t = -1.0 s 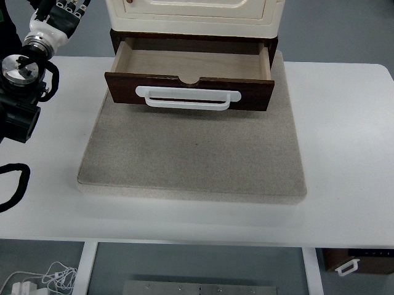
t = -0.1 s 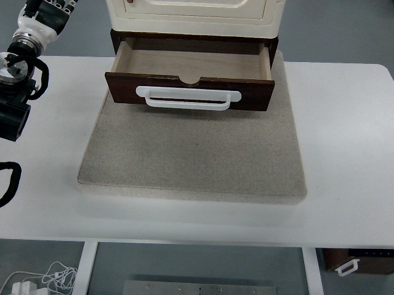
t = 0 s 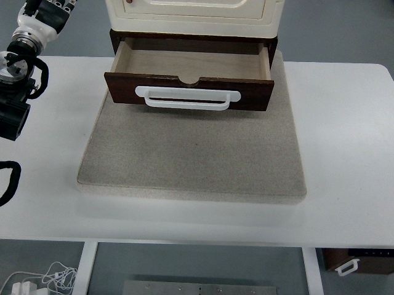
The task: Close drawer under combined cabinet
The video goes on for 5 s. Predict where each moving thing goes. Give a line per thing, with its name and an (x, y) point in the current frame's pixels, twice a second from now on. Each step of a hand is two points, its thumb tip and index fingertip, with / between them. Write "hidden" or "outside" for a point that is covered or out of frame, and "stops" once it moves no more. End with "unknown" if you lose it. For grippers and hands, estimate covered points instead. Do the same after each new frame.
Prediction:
dark wooden drawer with white handle: (190, 76) (190, 76) (190, 76) (190, 76) (190, 76) (190, 76) (190, 76) (190, 75) (190, 74) (191, 68) (193, 62)
black and white robot hand: outside outside outside outside outside (236, 137)/(297, 72) (209, 180)/(259, 139) (195, 176)/(236, 140) (188, 163)/(224, 127) (186, 145)/(215, 109) (184, 127)/(206, 92)

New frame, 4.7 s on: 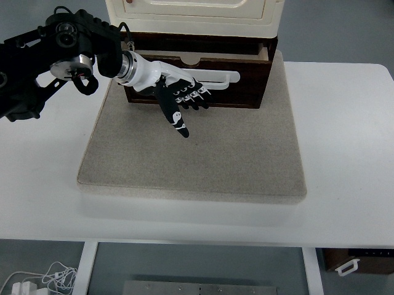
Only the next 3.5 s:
dark wooden drawer with white handle: (192, 65) (193, 60) (194, 57) stops
black and white robot hand: (187, 136)/(211, 100) (181, 120)/(202, 86) (177, 106)/(194, 74) (191, 93)/(213, 58) outside outside outside outside

